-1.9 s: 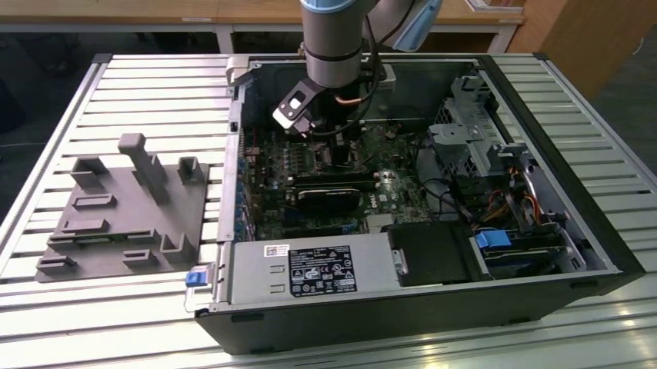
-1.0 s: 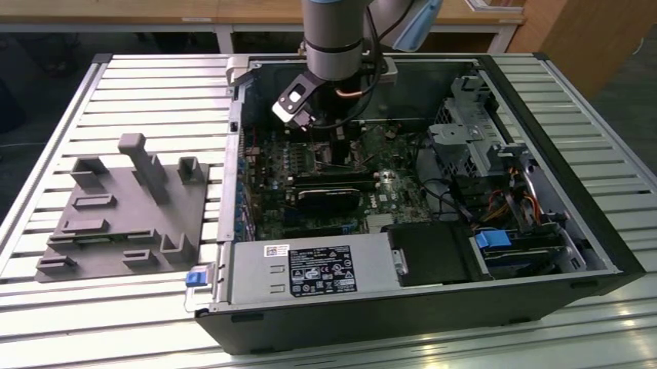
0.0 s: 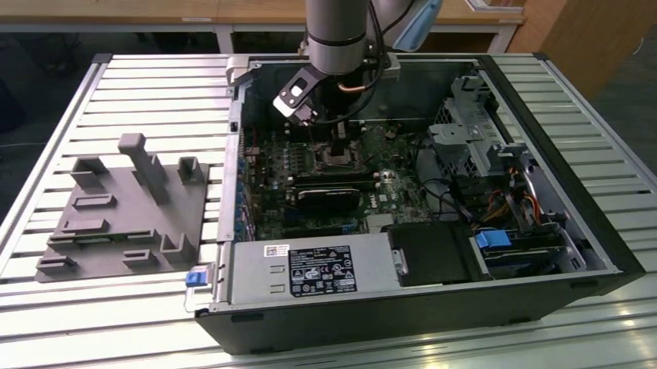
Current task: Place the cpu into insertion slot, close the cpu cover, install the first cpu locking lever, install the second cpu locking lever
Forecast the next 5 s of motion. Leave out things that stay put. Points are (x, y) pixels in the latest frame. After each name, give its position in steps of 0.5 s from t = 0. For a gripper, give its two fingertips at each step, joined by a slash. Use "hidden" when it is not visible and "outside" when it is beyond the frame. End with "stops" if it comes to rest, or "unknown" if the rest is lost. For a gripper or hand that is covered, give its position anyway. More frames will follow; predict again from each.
gripper: (337, 162)/(336, 153) (337, 158)/(336, 156) (336, 156)/(336, 155) (336, 155)/(336, 154) (336, 153)/(336, 153) (337, 152)/(336, 151) (337, 151)/(336, 150) stops

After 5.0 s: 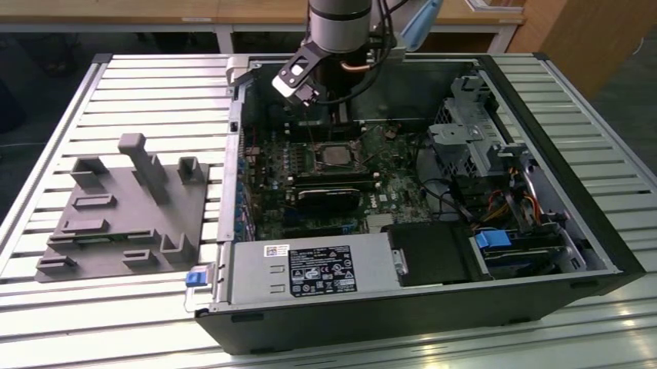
gripper: (337, 146)/(337, 145) (337, 144)/(337, 143) (338, 141)/(337, 140) (338, 134)/(338, 133) (339, 132)/(338, 131) (339, 133)/(339, 132) (339, 135)/(339, 134) (347, 135)/(346, 134) (353, 134)/(353, 133) (357, 134)/(356, 133) (360, 134)/(360, 133)

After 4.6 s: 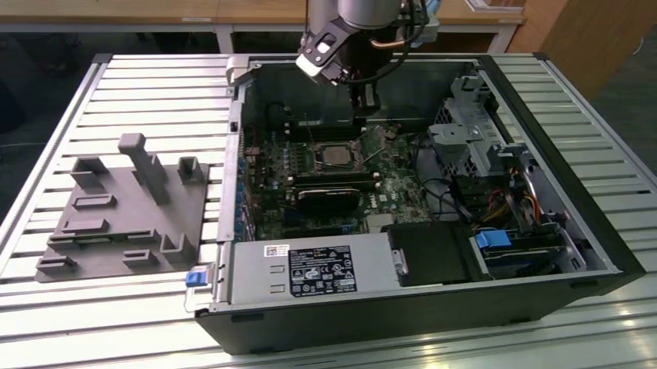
gripper: (357, 134)/(357, 133) (361, 134)/(361, 133) (365, 135)/(365, 134) (369, 137)/(369, 136) (372, 138)/(371, 137) (374, 137)/(373, 136) (377, 136)/(377, 135) (380, 137)/(379, 136) (382, 137)/(382, 136) stops

